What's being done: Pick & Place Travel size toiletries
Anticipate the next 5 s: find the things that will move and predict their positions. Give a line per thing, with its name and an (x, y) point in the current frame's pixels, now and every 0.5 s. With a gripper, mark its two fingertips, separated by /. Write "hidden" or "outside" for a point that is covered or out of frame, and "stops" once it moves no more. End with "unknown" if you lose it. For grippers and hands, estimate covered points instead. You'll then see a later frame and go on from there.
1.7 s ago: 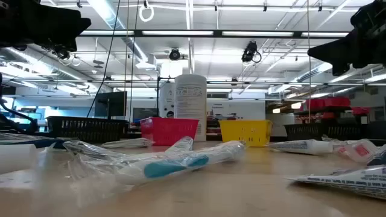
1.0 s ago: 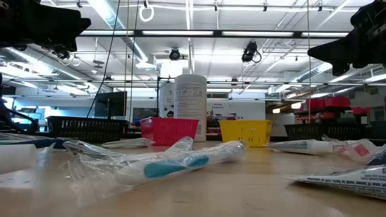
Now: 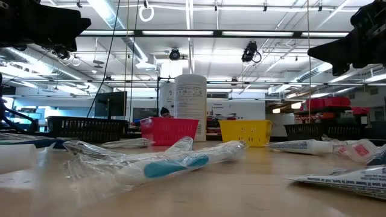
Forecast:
robot's left gripper: (90, 22)/(80, 15) (90, 22)/(80, 15) (90, 22)/(80, 15) (90, 22)/(80, 15) (90, 23)/(80, 15) (85, 17)/(72, 4) (82, 15)/outside (94, 11)/outside (93, 72)/(89, 60) (62, 89)/(63, 80) (2, 125)/(10, 130)
robot's right gripper: (309, 52)/(309, 52) (309, 52)/(309, 52) (309, 52)/(309, 52) (309, 52)/(309, 52) (309, 52)/(309, 52) (309, 45)/(309, 45) (306, 42)/(306, 42) (306, 33)/(305, 35) (299, 33)/(295, 39) (289, 49)/(292, 52) (289, 51)/(292, 54)

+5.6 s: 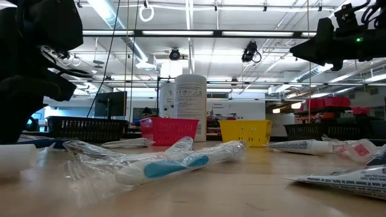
wrapped white toothbrush: (15, 142) (30, 128) (71, 108) (111, 94) (114, 111) (112, 117) stops
robot's left gripper: outside/(2, 152) (20, 138)/(21, 138) (107, 83)/(109, 83) (131, 88)/(131, 88) (116, 117)/(117, 117) (111, 125)/(114, 126) (105, 117)/(110, 120) (128, 96)/(132, 96) (128, 117)/(131, 114) (124, 127)/(127, 124) (129, 143)/(131, 143)
robot's right gripper: (289, 51)/(292, 54) (289, 51)/(292, 54) (290, 52)/(293, 55) (290, 55)/(293, 58) (286, 52)/(289, 56) (279, 53)/(278, 59) (252, 67)/(252, 72) (215, 78)/(218, 81) (212, 90)/(216, 93) (212, 87)/(216, 90) (211, 86)/(214, 89)

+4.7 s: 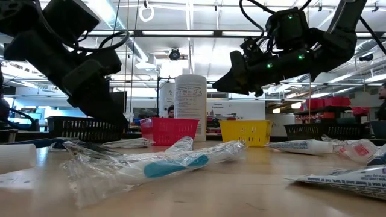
small clear plastic packet: (128, 143) (135, 143) (151, 134) (183, 84) (171, 112) hidden hidden hidden hidden hidden hidden
robot's left gripper: (124, 127)/(126, 125) (134, 152)/(137, 153) (148, 145)/(150, 145) (187, 84)/(188, 82) (174, 114)/(176, 114) (161, 125)/(163, 125) (161, 125)/(165, 126) (175, 113)/(180, 111) (194, 89)/(198, 83) (173, 97)/(179, 90) (168, 106)/(173, 102)
robot's right gripper: (212, 87)/(216, 89) (210, 86)/(213, 89) (209, 85)/(212, 89) (211, 94)/(214, 97) (212, 97)/(215, 100) (216, 106)/(219, 109) (216, 106)/(218, 109) (206, 73)/(207, 77) (204, 32)/(205, 37) (180, 46)/(181, 50) (203, 64)/(200, 73)

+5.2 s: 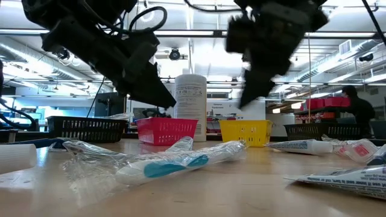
white toothpaste tube: (300, 147) (300, 147) (300, 147) (297, 146) (283, 130) (250, 93) (247, 103) (251, 125) hidden hidden hidden
robot's left gripper: (169, 106)/(175, 105) (173, 111)/(179, 110) (173, 111)/(179, 111) (173, 111)/(179, 111) (174, 113)/(180, 111) (174, 113)/(181, 109) (174, 114)/(181, 110) (174, 114)/(181, 110) (176, 112)/(182, 108) (183, 102)/(189, 98) (187, 97)/(192, 93)
robot's right gripper: (249, 105)/(247, 112) (307, 134)/(308, 134) (305, 136)/(310, 138) (301, 156)/(307, 157) (269, 126)/(270, 129) (243, 84)/(245, 84) (251, 125)/(252, 124) (246, 126)/(248, 124) (262, 92)/(259, 95) (339, 116)/(323, 118) (287, 91)/(278, 95)

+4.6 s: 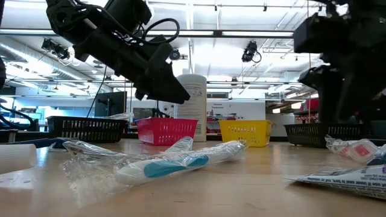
wrapped dark blue razor: (380, 159) (380, 159) (380, 159) (377, 159) (375, 159) (347, 126) (293, 64) (300, 87) (306, 110) hidden hidden
robot's left gripper: (184, 102)/(189, 98) (187, 96)/(193, 91) (189, 97)/(193, 90) (187, 95)/(192, 91) (187, 96)/(192, 93) (186, 98)/(191, 95) (186, 99)/(192, 95) (187, 101)/(192, 96) (186, 101)/(192, 96) (184, 100)/(190, 96) (182, 98)/(188, 96)
robot's right gripper: (340, 118)/(322, 121) (279, 86)/(271, 91) (317, 46)/(297, 71) outside outside (372, 129)/(369, 129) (292, 68)/(293, 67) (329, 118)/(330, 117) (316, 128)/(320, 123) (227, 78)/(232, 82) (226, 57)/(226, 67)

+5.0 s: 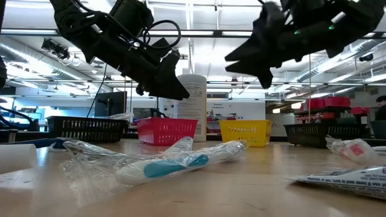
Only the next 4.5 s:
wrapped teal and white toothbrush: (168, 165) (168, 165) (168, 165) (168, 165) (168, 165) (168, 165) (164, 165) (164, 163) (157, 117) (123, 86)
robot's left gripper: (182, 98)/(188, 96) (185, 100)/(191, 95) (188, 74)/(192, 62) (191, 42)/(197, 27) (235, 79)/(245, 67) (204, 117)/(217, 110) (180, 171)/(191, 176) (176, 173)/(185, 179) (164, 123)/(166, 123) (127, 84)/(128, 84)
robot's right gripper: (226, 57)/(226, 67) (236, 47)/(233, 58) (236, 62)/(233, 68) (227, 68)/(228, 70) (224, 63)/(226, 66) (224, 63)/(226, 67) (230, 71)/(230, 77) (236, 73)/(235, 81) stops

